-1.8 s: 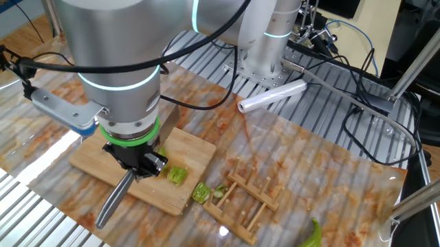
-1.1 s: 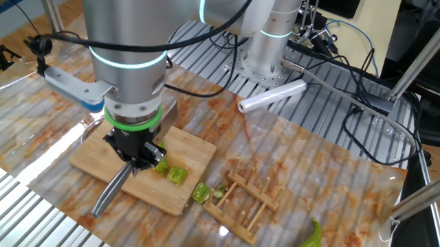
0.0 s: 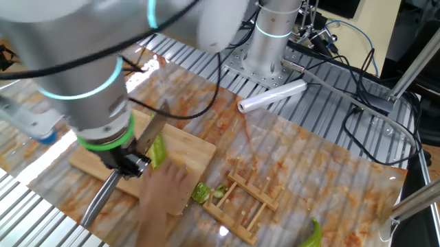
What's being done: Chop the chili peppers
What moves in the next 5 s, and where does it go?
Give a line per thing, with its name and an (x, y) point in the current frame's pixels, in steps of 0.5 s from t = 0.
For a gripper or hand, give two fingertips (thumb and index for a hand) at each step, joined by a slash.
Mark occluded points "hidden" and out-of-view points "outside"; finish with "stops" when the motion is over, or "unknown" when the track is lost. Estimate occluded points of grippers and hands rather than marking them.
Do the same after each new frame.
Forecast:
steel kitchen knife: (128, 160) (121, 165) (139, 140) (130, 146) (132, 148) (141, 147) (152, 145) (159, 148) (159, 148) (162, 148) (164, 148)
long green chili pepper: (156, 144) (144, 152) (148, 157) stops
human hand: (147, 169)/(166, 160) (155, 172)/(163, 157) (169, 183)/(181, 164) outside outside outside outside outside outside outside outside
gripper: (127, 175)/(127, 175) (122, 178)/(122, 178) (138, 155)/(138, 155) (125, 163)/(124, 163) (128, 162)/(127, 161) (137, 161)/(137, 161) (151, 158)/(150, 158) (156, 163)/(156, 162) (158, 161)/(157, 161) (160, 166)/(159, 166) (162, 165)/(161, 164)

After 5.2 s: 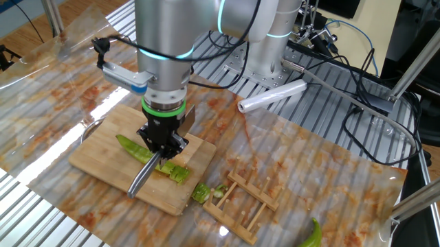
steel kitchen knife: (165, 148) (165, 149) (166, 153) (167, 161) (167, 161) (167, 160) (167, 158) (167, 157) (166, 157) (165, 153) (165, 149)
gripper: (162, 162)/(162, 162) (162, 164)/(162, 164) (164, 168)/(164, 168) (164, 175)/(164, 175) (164, 174)/(164, 174) (165, 174)/(164, 173) (165, 174)/(165, 173) (165, 173)/(164, 173) (164, 171)/(164, 171) (165, 167)/(164, 167) (162, 163)/(162, 163)

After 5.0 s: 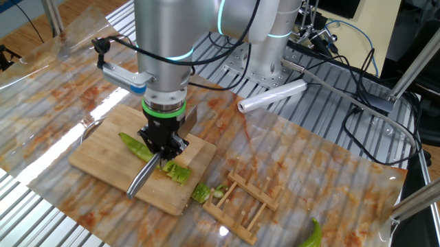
steel kitchen knife: (165, 149) (164, 147) (164, 150) (164, 156) stops
gripper: (163, 164)/(162, 164) (162, 162)/(161, 162) (162, 166)/(162, 165) (163, 171)/(163, 171) (163, 172)/(162, 172) (163, 171)/(163, 171) (164, 171)/(163, 171) (160, 175)/(159, 174) (161, 173)/(161, 173) stops

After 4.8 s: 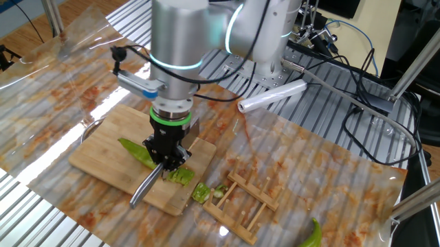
steel kitchen knife: (167, 160) (167, 159) (171, 165) (168, 158) (168, 156) (169, 154) (169, 151) (166, 144) (161, 142) (158, 141) (155, 140)
gripper: (164, 175)/(163, 175) (167, 177)/(167, 176) (168, 177)/(168, 177) (167, 174)/(167, 173) (165, 171)/(164, 171) (165, 170)/(165, 170) (166, 168)/(165, 168) (163, 160)/(163, 159) (157, 159)/(156, 159) (154, 156)/(153, 156) (152, 157)/(152, 156)

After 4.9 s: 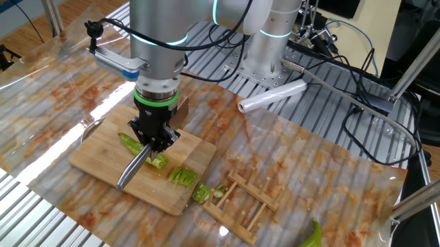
steel kitchen knife: (155, 141) (156, 139) (154, 145) (155, 154) (156, 157) (156, 157) (157, 156) (158, 156) (159, 156) (161, 157) (164, 157)
gripper: (152, 157)/(152, 156) (153, 155)/(152, 155) (150, 160)/(150, 160) (151, 171)/(151, 171) (152, 172)/(152, 171) (153, 173)/(152, 173) (153, 171)/(153, 171) (153, 170)/(153, 169) (154, 175)/(153, 174) (158, 172)/(158, 172) (158, 176)/(158, 176)

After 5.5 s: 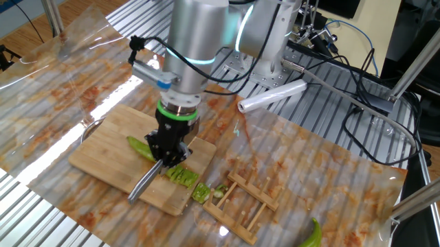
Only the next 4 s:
steel kitchen knife: (166, 156) (157, 161) (161, 159) (161, 160) (160, 159) (160, 155) (159, 150) (156, 145) (152, 140)
gripper: (161, 173)/(161, 173) (152, 176)/(152, 176) (158, 174)/(158, 174) (159, 178)/(158, 178) (156, 176)/(156, 176) (156, 172)/(156, 172) (157, 162)/(157, 162) (152, 161)/(152, 161) (148, 157)/(148, 157)

